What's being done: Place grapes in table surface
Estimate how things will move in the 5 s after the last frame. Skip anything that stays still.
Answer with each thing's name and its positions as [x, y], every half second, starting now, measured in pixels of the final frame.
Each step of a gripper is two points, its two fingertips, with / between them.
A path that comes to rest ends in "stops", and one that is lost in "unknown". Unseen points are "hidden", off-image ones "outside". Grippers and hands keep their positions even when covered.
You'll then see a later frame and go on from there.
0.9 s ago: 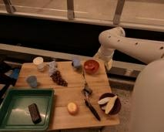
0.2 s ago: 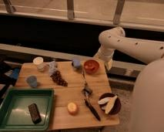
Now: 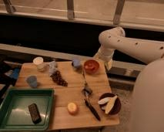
robot's right gripper: [97, 58]/[111, 68] [97, 58]/[111, 68] [94, 57]/[108, 67] [82, 56]/[97, 64] [76, 55]/[92, 63] [70, 60]/[86, 66] [60, 65]/[77, 71] [54, 69]/[70, 73] [54, 69]/[70, 73] [54, 69]/[70, 73] [51, 70]/[68, 72]

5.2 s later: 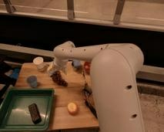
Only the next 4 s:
bunch of dark red grapes: [58, 79] [58, 79] [58, 79] [57, 80] [58, 81] [59, 81] [60, 80] [60, 80] [61, 81]
robot's right gripper: [51, 70]/[67, 72] [51, 74]/[67, 76] [51, 75]/[65, 78] [55, 78]/[61, 79] [58, 79]/[59, 79] [60, 73]/[60, 73] [62, 67]/[63, 67] [63, 70]/[64, 71] [58, 75]/[66, 78]

